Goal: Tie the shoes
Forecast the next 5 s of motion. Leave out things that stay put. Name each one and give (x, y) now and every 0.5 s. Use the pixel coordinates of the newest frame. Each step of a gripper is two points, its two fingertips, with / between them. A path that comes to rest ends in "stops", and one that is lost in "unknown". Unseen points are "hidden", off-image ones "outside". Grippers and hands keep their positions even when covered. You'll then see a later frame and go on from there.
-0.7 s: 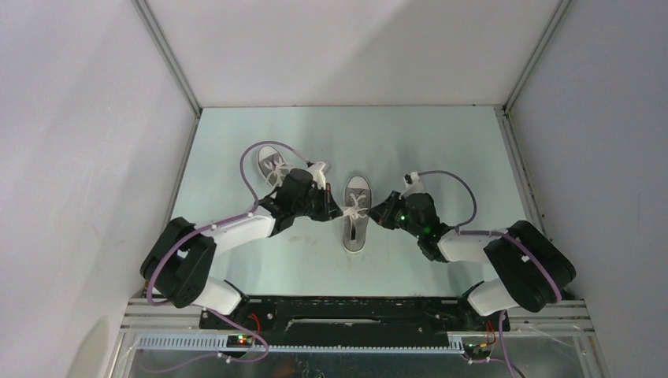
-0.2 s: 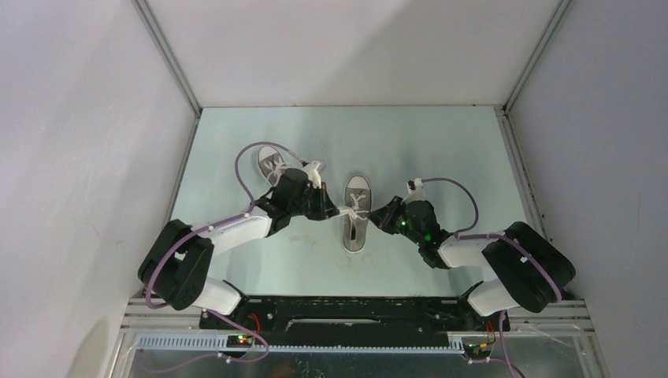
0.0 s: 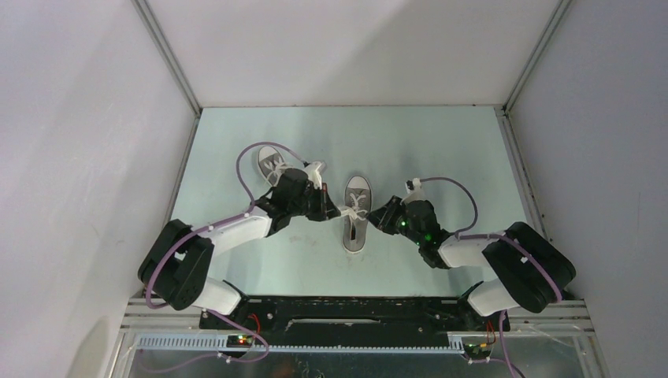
robot's right gripper: (366, 214)/(368, 215) (369, 203)/(377, 201) (361, 210)/(365, 207) (360, 213)/(364, 209) (356, 212)/(361, 207) (354, 215)/(362, 206) (355, 210)/(357, 208) (359, 209)/(359, 209) (359, 208)/(359, 208) (361, 205)/(361, 205) (375, 209)/(375, 209)

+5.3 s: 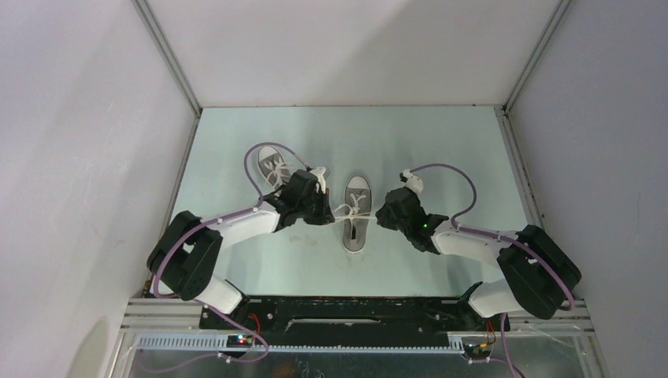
robot's left gripper: (333, 219)/(333, 219) (332, 218)/(332, 218) (331, 218)/(331, 218) (329, 216)/(329, 216) (323, 216)/(323, 216) (312, 208)/(329, 213) (277, 197)/(306, 195) (221, 201)/(249, 189) (204, 184)/(229, 172) (210, 188)/(236, 179) (213, 188)/(241, 181)
robot's right gripper: (379, 213)/(379, 213) (382, 218)/(382, 218) (381, 216)/(381, 216) (385, 215)/(385, 215) (397, 216)/(397, 216) (396, 213)/(403, 213) (398, 197)/(426, 198) (420, 179)/(450, 181) (441, 173)/(471, 175) (448, 183)/(476, 185) (443, 183)/(471, 184)

